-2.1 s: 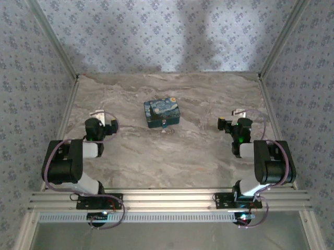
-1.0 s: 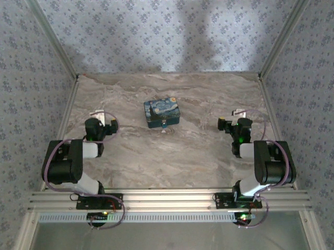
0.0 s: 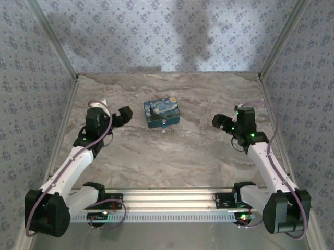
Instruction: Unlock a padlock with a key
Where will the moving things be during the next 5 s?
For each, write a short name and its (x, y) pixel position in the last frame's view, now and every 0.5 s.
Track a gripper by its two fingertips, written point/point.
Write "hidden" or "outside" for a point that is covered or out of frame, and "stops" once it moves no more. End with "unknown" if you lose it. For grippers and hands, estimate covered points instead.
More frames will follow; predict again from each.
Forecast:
small silver key: (207, 146) (207, 146) (207, 146) (207, 146) (207, 146) hidden hidden hidden (180, 116) (182, 115) (184, 117)
robot's left gripper: (114, 113)/(128, 107) (134, 119)/(147, 114) (134, 118)/(148, 113) (133, 118)/(147, 113) (133, 118)/(147, 112) (134, 117)/(147, 111) (147, 106)/(156, 102) (170, 106)/(177, 105) (178, 107)/(182, 106) (180, 107)/(180, 107) (173, 103)/(174, 103)
robot's right gripper: (215, 119)/(231, 125) (203, 141)/(213, 142) (202, 141)/(209, 142) (203, 143)/(207, 144) (205, 144)/(206, 144) (204, 138)/(204, 138) (194, 120)/(194, 120) (185, 114)/(185, 114) (181, 117)/(181, 116) (181, 117)/(181, 117) (189, 115)/(195, 111)

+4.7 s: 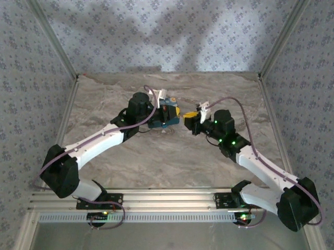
blue Starry Night tin box: (162, 113) (162, 113) (162, 113) (162, 113) (162, 113) (162, 113) (162, 113) (162, 113) (163, 112) (169, 112) (173, 111)
small silver key: (183, 115) (185, 118) (174, 117) (173, 116) (174, 115) (179, 115) (182, 115) hidden hidden hidden hidden
robot's left gripper: (179, 108)/(179, 108) (173, 103)/(173, 103) (174, 105)/(174, 105) (175, 106)/(175, 106) (175, 107)/(175, 107) (172, 107)/(176, 108) (161, 97)/(173, 99) (175, 101)/(188, 104) (176, 105)/(189, 109) (181, 109)/(193, 113) (186, 111)/(197, 116)
robot's right gripper: (183, 116)/(185, 115) (186, 117)/(190, 113) (175, 120)/(177, 115) (174, 117)/(175, 115) (174, 117)/(174, 117) (175, 118)/(175, 118) (191, 116)/(191, 116) (211, 125)/(212, 125) (215, 128)/(215, 128) (218, 129)/(218, 129) (218, 130)/(218, 131)

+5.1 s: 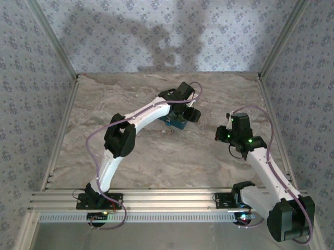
robot's left gripper: (187, 112)/(198, 116) (177, 105)/(190, 110) (147, 115)/(162, 117) (151, 122)/(165, 123) (160, 121)/(169, 121) (163, 118)/(171, 119) (167, 120)/(175, 121) (169, 120)/(175, 121) stops
robot's right gripper: (217, 131)/(218, 131) (209, 127)/(210, 127) (189, 117)/(189, 117) (179, 110)/(179, 110) stops

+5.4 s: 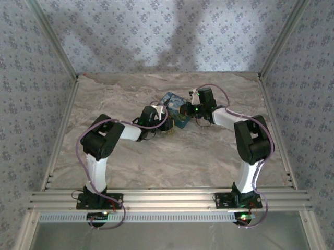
robot's left gripper: (171, 121)/(174, 121) (172, 122)/(175, 121) (173, 124)/(176, 123) (175, 125)/(177, 124) stops
robot's right gripper: (179, 110)/(179, 110) (183, 121)/(183, 121) (180, 137)/(180, 137) (180, 135)/(181, 135) (180, 134)/(181, 134) (180, 133)/(180, 133) (180, 133)/(180, 133) (179, 131)/(179, 131) (182, 136)/(182, 135) (181, 135)/(182, 135) (180, 133)/(180, 133)

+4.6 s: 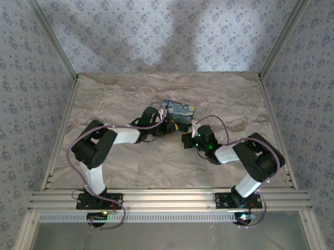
robot's left gripper: (176, 127)/(178, 126) (176, 127)/(177, 126) (176, 127)/(177, 126) (175, 127)/(177, 126) (175, 127)/(177, 126) (175, 127)/(177, 126) (175, 125)/(176, 124) (175, 124)/(177, 123) (175, 125)/(177, 123) (173, 131)/(178, 127) (167, 127)/(172, 123)
robot's right gripper: (181, 135)/(181, 135) (180, 133)/(180, 133) (179, 133)/(179, 133) (179, 133)/(179, 133) (178, 132)/(179, 132) (178, 132)/(178, 132) (177, 130)/(177, 129) (176, 128)/(177, 128) (177, 129)/(178, 128) (178, 132)/(179, 132) (177, 132)/(178, 132)

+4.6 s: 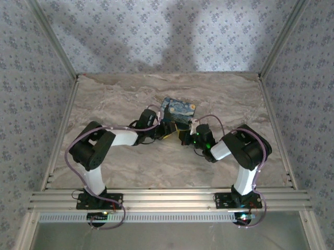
small silver key: (178, 131) (176, 131) (175, 131) (175, 131) (176, 130) (178, 128) (180, 126) (181, 125) (183, 125) hidden hidden
robot's left gripper: (172, 131)/(177, 127) (169, 127)/(173, 123) (170, 130)/(174, 125) (172, 129)/(174, 126) (174, 127)/(174, 126) (175, 127)/(175, 126) (175, 127)/(176, 127) (176, 128)/(176, 127) stops
robot's right gripper: (178, 132)/(178, 132) (177, 132)/(177, 132) (174, 132)/(174, 132) (174, 132)/(174, 132) (174, 132)/(174, 132) (177, 129)/(181, 131) (184, 125)/(196, 122) (178, 140)/(187, 124) (180, 144)/(184, 128) (179, 140)/(182, 129) (179, 138)/(181, 131)

